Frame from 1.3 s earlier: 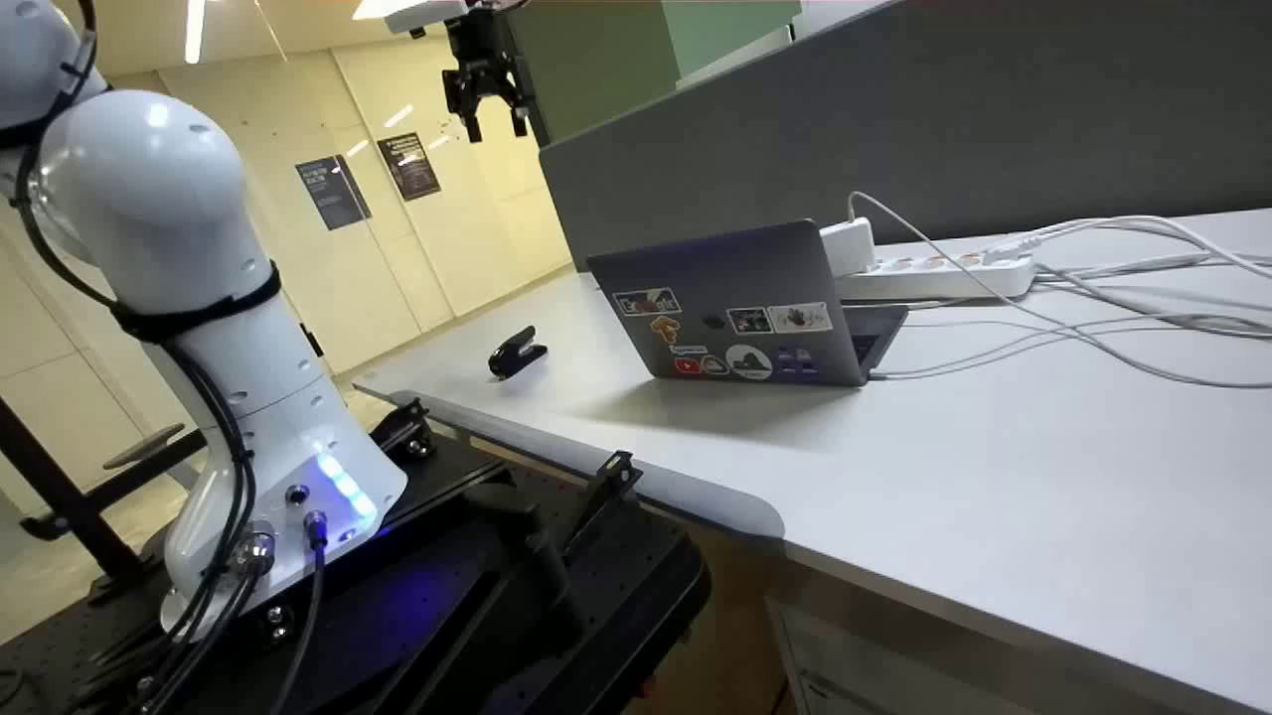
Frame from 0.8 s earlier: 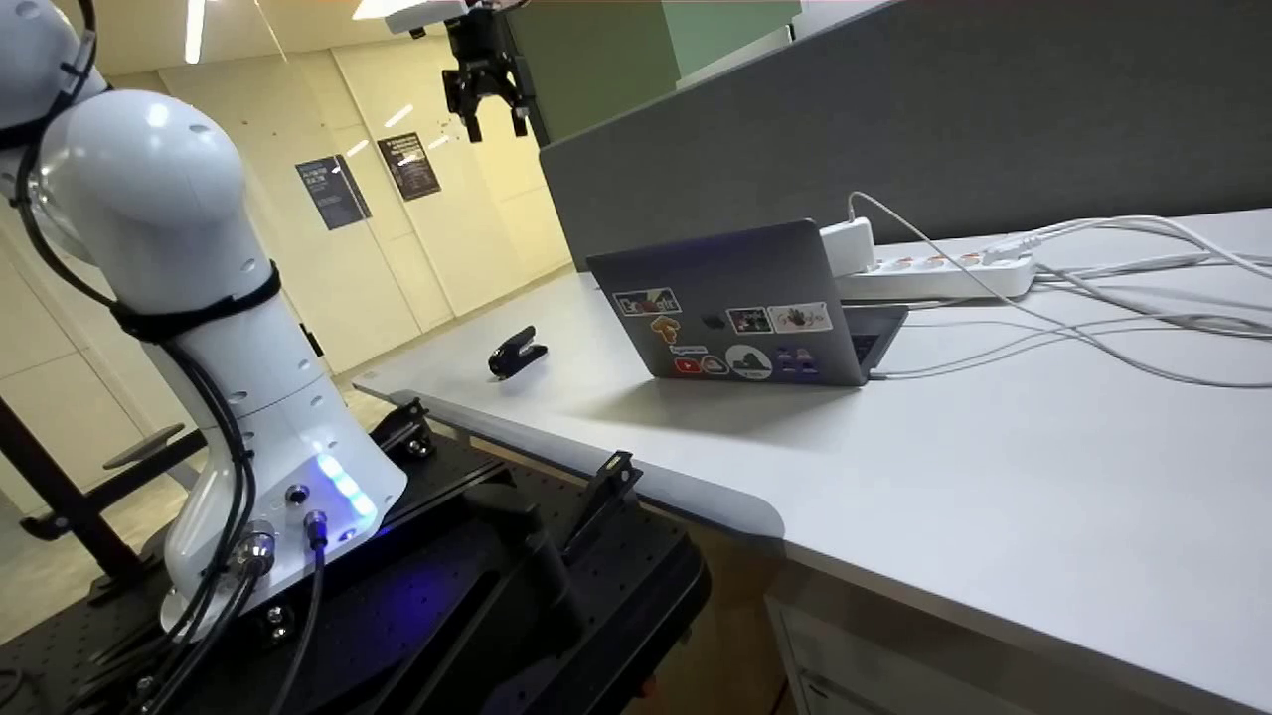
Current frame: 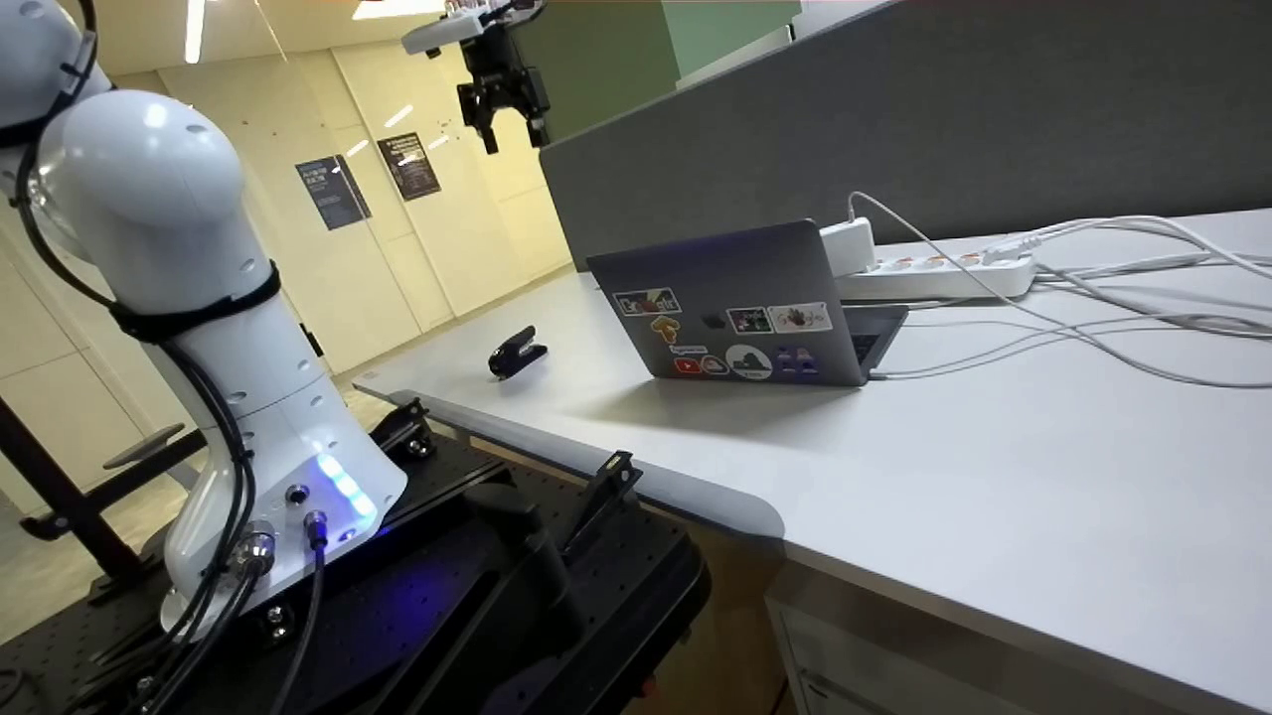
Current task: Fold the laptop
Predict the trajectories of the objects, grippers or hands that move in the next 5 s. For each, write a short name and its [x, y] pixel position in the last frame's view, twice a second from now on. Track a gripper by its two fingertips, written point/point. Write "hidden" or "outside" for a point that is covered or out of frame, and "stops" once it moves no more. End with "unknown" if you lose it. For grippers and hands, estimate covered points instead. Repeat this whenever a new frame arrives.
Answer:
gripper: [538, 147]/[496, 154] [524, 203]/[484, 203] [500, 261]/[468, 258] [494, 270]/[466, 266] [486, 273]/[456, 278] [535, 220]/[503, 239] [575, 204]/[534, 221] [582, 207]/[540, 226] [616, 214]/[571, 234] [669, 235]/[618, 253] [675, 244]/[624, 261]

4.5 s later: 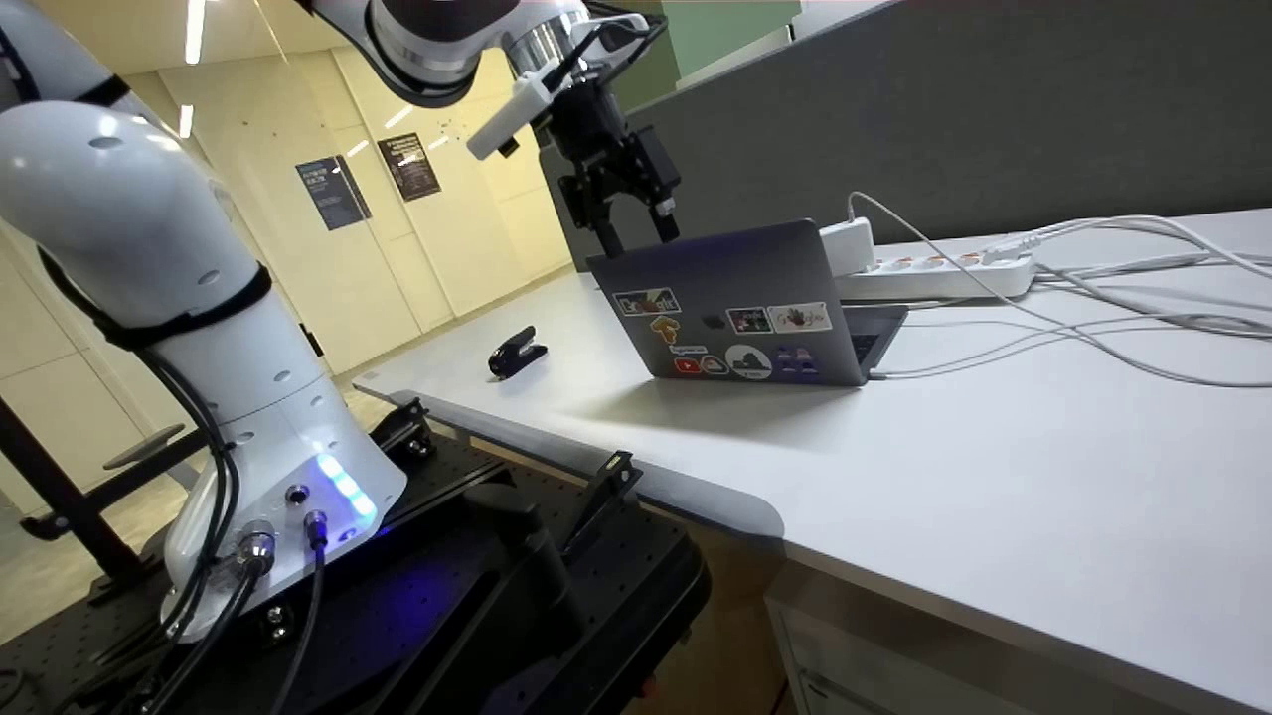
grey laptop with stickers: [735, 308] [735, 308] [735, 308] [741, 305] [747, 302] [755, 301] [765, 300] [770, 304] [775, 309] [779, 313] [780, 324]
gripper: [671, 237]/[620, 254] [676, 245]/[624, 262] [697, 251]/[645, 268] [732, 240]/[677, 262] [754, 227]/[697, 254] [787, 214]/[728, 242] [813, 205]/[753, 232] [810, 217]/[753, 239] [811, 221]/[754, 244] [806, 246]/[751, 265] [825, 270]/[769, 283]

